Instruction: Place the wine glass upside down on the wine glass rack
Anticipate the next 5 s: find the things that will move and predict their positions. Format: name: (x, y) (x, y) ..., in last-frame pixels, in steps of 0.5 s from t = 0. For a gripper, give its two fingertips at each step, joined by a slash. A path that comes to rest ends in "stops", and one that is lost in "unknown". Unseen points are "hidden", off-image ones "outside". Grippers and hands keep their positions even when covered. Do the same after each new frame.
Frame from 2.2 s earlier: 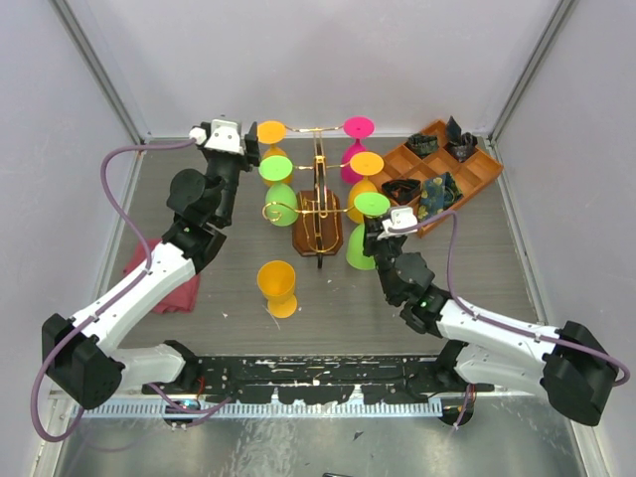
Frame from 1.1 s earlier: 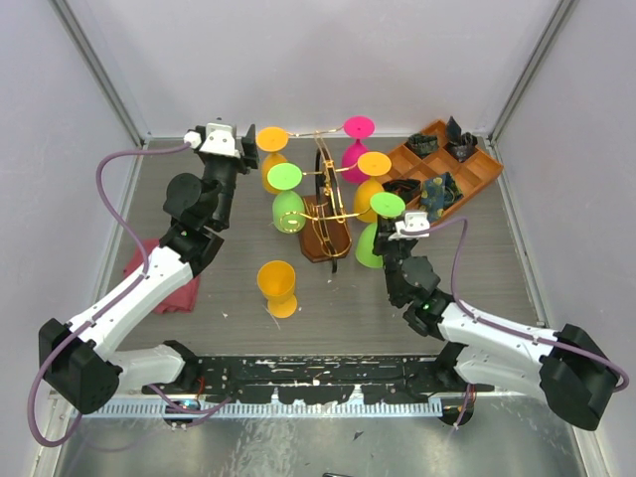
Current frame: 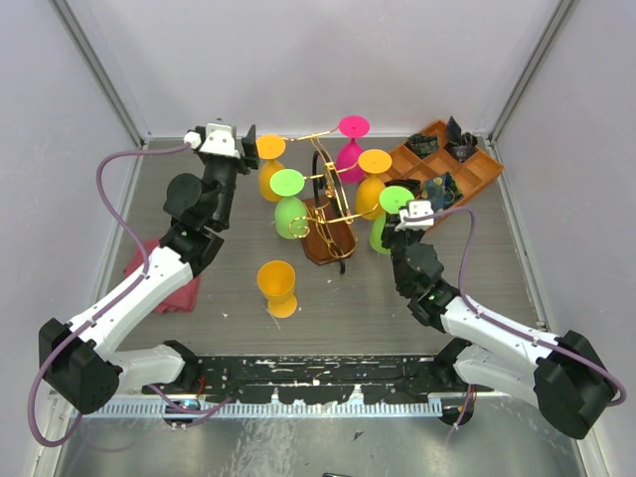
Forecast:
orange wine glass: (278, 287) (278, 287) (278, 287) (278, 287) (278, 287) (278, 287) (278, 287) (275, 288) (235, 238) (221, 178) (273, 150)
green wine glass: (390, 220) (393, 229) stops
robot's left gripper: (221, 120)/(253, 124) (221, 120)/(253, 124) (219, 121)/(251, 125) (203, 136)/(237, 140) (213, 177)/(245, 186) (236, 244)/(265, 256) (252, 266)/(270, 274) (259, 272)/(259, 272) (216, 226)/(216, 226) (178, 163)/(178, 163) (251, 148)/(251, 148)
robot's right gripper: (391, 208)/(398, 208) (396, 213)/(402, 213) (385, 218)/(391, 217) (388, 226)/(409, 219) (394, 207)/(421, 199) (367, 177)/(395, 172) (375, 175)/(404, 171) (379, 174)/(407, 171) (366, 173)/(395, 170) (325, 142)/(359, 140) (302, 115)/(327, 122)

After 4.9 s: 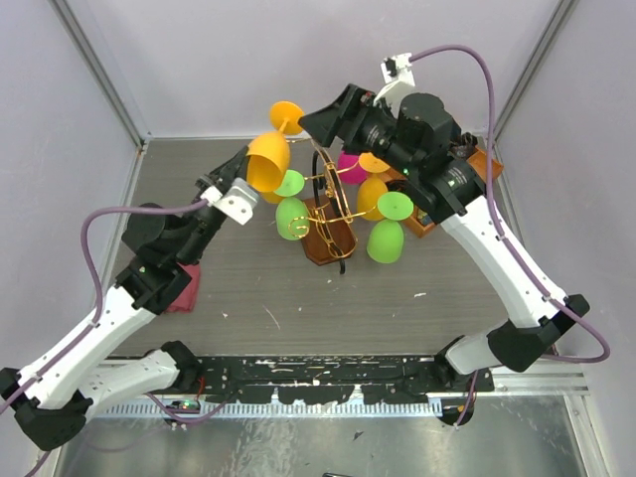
orange wine glass: (272, 150) (280, 146) (289, 145) (295, 142) (300, 136) (301, 137) (300, 138) (303, 140) (311, 146) (311, 142) (310, 140)
robot's left gripper: (250, 148)/(250, 148) (258, 150)/(258, 150) (269, 149)/(269, 149) (273, 148)/(273, 148) (279, 153)/(289, 163) (282, 152)/(282, 152) (280, 147)/(280, 147) (283, 149)/(283, 149) (290, 152)/(290, 152) (288, 148)/(288, 148) (286, 146)/(286, 146)
robot's right gripper: (301, 120)/(328, 125) (296, 116)/(308, 130) (293, 114)/(302, 126) (291, 115)/(296, 122) (296, 111)/(297, 112) (299, 108)/(300, 110) (300, 109)/(304, 113) (300, 108)/(306, 114) (303, 108)/(312, 121) (304, 113)/(312, 128) (310, 112)/(314, 121)

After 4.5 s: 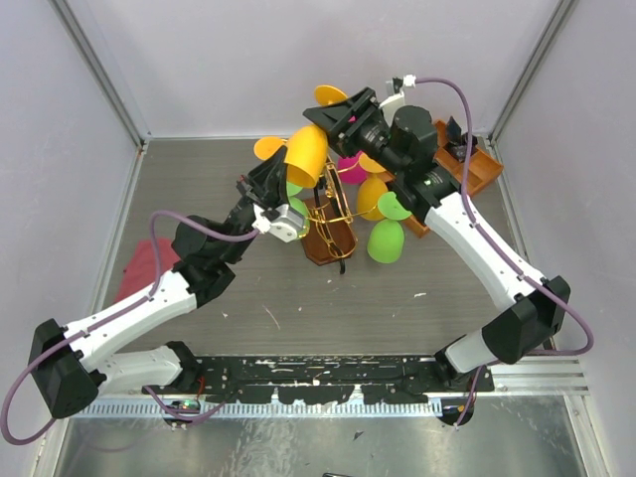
orange wine glass: (311, 142) (309, 140) (307, 138) (318, 130) (343, 171) (343, 235) (339, 250) (326, 249) (318, 247) (308, 245) (299, 245)
robot's left gripper: (288, 148)/(288, 148) (285, 146)/(285, 146) (284, 145)/(284, 146) (263, 146)/(289, 167) (229, 123)/(264, 138) (219, 117)/(253, 126) (212, 121)/(245, 129) (203, 123)/(237, 130) (201, 124)/(235, 131) (197, 126)/(231, 132) (195, 129)/(229, 134)
robot's right gripper: (305, 113)/(313, 127) (310, 112)/(314, 121) (312, 110)/(313, 113) (323, 99)/(325, 101) (362, 131)/(366, 131) (328, 231)/(333, 228) (330, 229)/(335, 226) (316, 230)/(321, 227) (312, 229)/(316, 226) (302, 229)/(306, 227) (291, 232)/(294, 229)

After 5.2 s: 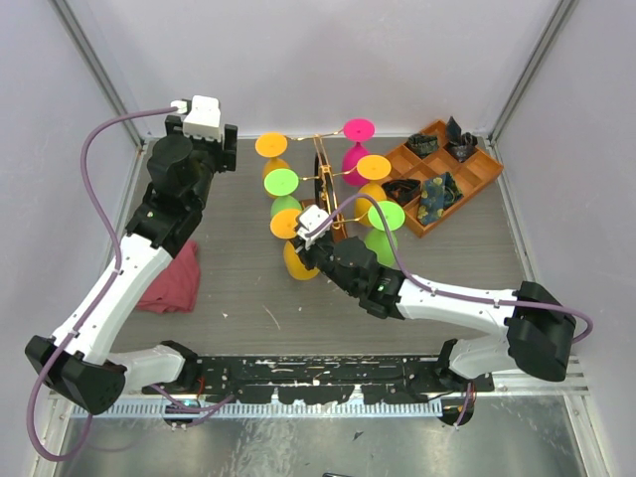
orange wine glass: (295, 245) (294, 247) (292, 249) (287, 253) (285, 256) (282, 261) (280, 260) (279, 259) (276, 264) (275, 274) (275, 279)
green wine glass: (383, 235) (383, 236) (382, 239) (379, 246) (378, 248) (378, 248) (376, 250) (375, 251) (373, 254) stops
gold wire rack with wooden base: (324, 210) (323, 211) (323, 213) (321, 218) (319, 220) (319, 221) (318, 222) (315, 224) (311, 229) stops
green wine glass: (284, 203) (284, 204) (283, 206) (280, 211) (278, 213) (278, 214) (276, 215) (274, 218) (270, 224) (267, 228) (267, 229)
pink wine glass: (358, 153) (358, 155) (359, 158) (357, 163) (356, 165) (355, 166) (355, 167) (350, 168) (343, 171) stops
orange wine glass: (275, 166) (275, 167) (275, 169) (273, 173) (271, 175) (270, 176) (270, 177) (265, 181) (258, 187) stops
orange wine glass: (372, 190) (372, 192) (372, 195) (370, 200) (368, 202) (368, 203) (366, 206) (364, 206) (360, 209) stops
robot's left gripper: (195, 130)/(229, 135) (195, 130)/(229, 135) (194, 131)/(228, 136) (193, 131)/(227, 136) (193, 131)/(227, 136) (193, 131)/(227, 136) (193, 132)/(227, 136) (195, 136)/(228, 141) (194, 139)/(226, 143) stops
robot's right gripper: (288, 234)/(291, 231) (286, 235)/(289, 231) (282, 238)/(285, 234) (277, 243)/(280, 239) (274, 248)/(278, 242) (271, 251)/(275, 243) (270, 251)/(274, 244) (270, 253)/(274, 245) (265, 262)/(269, 253) (264, 268)/(267, 258) (263, 274)/(268, 260)

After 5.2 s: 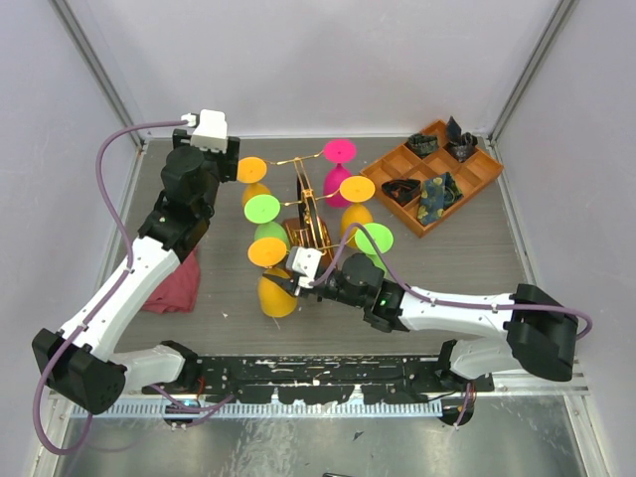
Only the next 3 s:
robot's left gripper: (196, 143)/(228, 147) (196, 143)/(228, 147) (196, 143)/(228, 147) (197, 142)/(231, 147) (179, 114)/(224, 114) (174, 114)/(217, 109) (169, 108)/(213, 102)
robot's right gripper: (263, 274)/(268, 260) (258, 274)/(263, 258) (266, 279)/(270, 265) (287, 283)/(293, 267) (314, 227)/(351, 196) (369, 121)/(418, 118) (365, 123)/(413, 120)

